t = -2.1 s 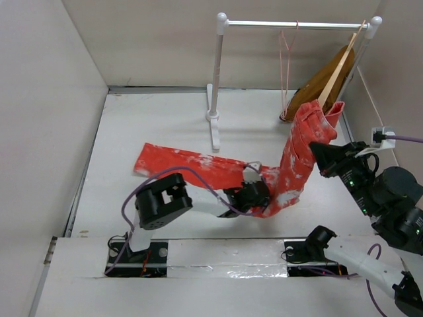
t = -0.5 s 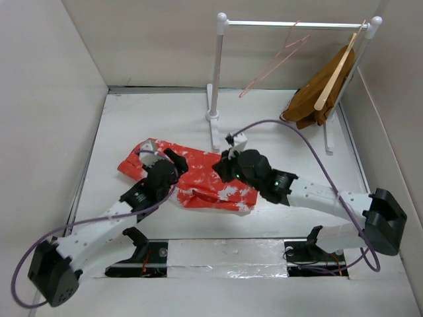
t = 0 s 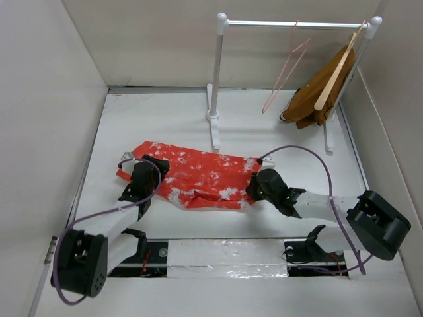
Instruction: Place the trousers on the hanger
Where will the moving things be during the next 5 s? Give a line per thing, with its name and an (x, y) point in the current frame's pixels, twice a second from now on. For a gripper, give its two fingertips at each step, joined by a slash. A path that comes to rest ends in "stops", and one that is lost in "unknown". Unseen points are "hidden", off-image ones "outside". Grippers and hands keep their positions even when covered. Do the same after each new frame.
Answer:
pink wire hanger: (288, 69) (289, 70) (292, 69) (290, 66) (287, 67) (283, 67) (279, 67) (280, 67) (284, 66) (286, 67) (289, 66)
robot's left gripper: (159, 172)/(166, 161) (163, 161)/(164, 160) (175, 152)/(179, 150) (181, 155)/(187, 154) stops
robot's right gripper: (247, 189)/(247, 189) (256, 147)/(264, 145) (287, 67)/(304, 69) (281, 81)/(285, 81) (299, 61)/(317, 61) (293, 75)/(308, 74) (291, 87)/(296, 87) (289, 84)/(296, 84) (292, 80)/(301, 79) (299, 60)/(313, 59) (291, 81)/(291, 81)

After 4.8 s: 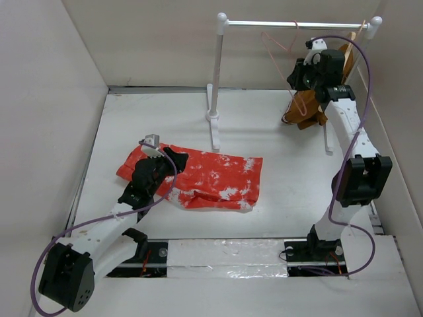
pink wire hanger: (286, 68) (294, 62) (287, 95) (280, 127) (274, 150) (273, 151) (278, 154) (267, 169) (259, 181) (253, 183) (230, 182)
robot's left gripper: (180, 155)/(187, 154) (180, 155)/(187, 154) (202, 151)/(213, 152) (254, 144)/(266, 147) (270, 137)/(281, 141) (278, 133)/(286, 135) (276, 134)/(279, 134) (266, 149)/(268, 149) (255, 164)/(257, 163) (246, 165)/(248, 165) (222, 164)/(224, 164)
robot's right gripper: (290, 78)/(292, 78) (292, 75)/(292, 75) (291, 106)/(291, 106) (278, 158)/(278, 158) (273, 164)/(273, 164) (273, 165)/(273, 165) (272, 166)/(272, 166) (269, 172)/(283, 169) (264, 182)/(267, 182) (245, 189)/(252, 188) (257, 182)/(257, 182)

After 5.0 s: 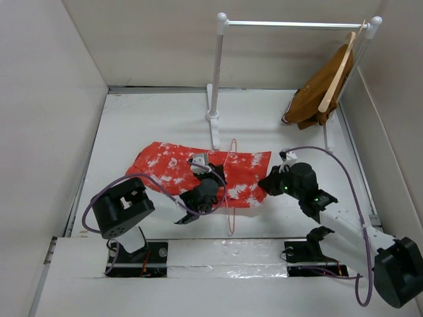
red and white trousers: (202, 175) (221, 174) (221, 174) (223, 171) (225, 169) (225, 171) (226, 162) (231, 135) (270, 98) (271, 98) (272, 101)
pink wire hanger: (228, 182) (213, 184) (216, 180) (219, 170) (222, 164) (224, 165) (223, 151) (234, 117) (264, 65) (270, 67) (275, 70)
robot's left gripper: (221, 165)/(223, 164) (207, 165)/(209, 165) (215, 160)/(217, 160) (217, 148)/(219, 148) (220, 138)/(223, 138) (223, 140)/(226, 140) (224, 115)/(236, 116) (183, 85)/(202, 85) (204, 117)/(218, 118) (210, 135)/(222, 136) (212, 139)/(224, 140)
robot's right gripper: (259, 182)/(259, 182) (281, 178)/(281, 178) (279, 180)/(279, 180) (275, 163)/(283, 161) (228, 181)/(235, 174) (212, 178)/(213, 177) (211, 166)/(211, 166) (226, 125)/(226, 125) (249, 73)/(249, 73) (263, 69)/(263, 69) (269, 72)/(269, 72)

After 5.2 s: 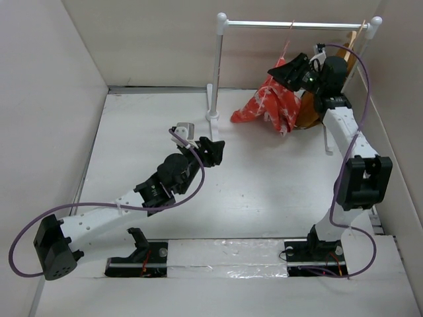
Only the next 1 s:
robot's left gripper: (210, 140)/(223, 141) (193, 142)/(208, 141) (178, 165)/(191, 163)
robot's right gripper: (269, 71)/(273, 76) (278, 88)/(288, 90) (268, 160)/(281, 151)

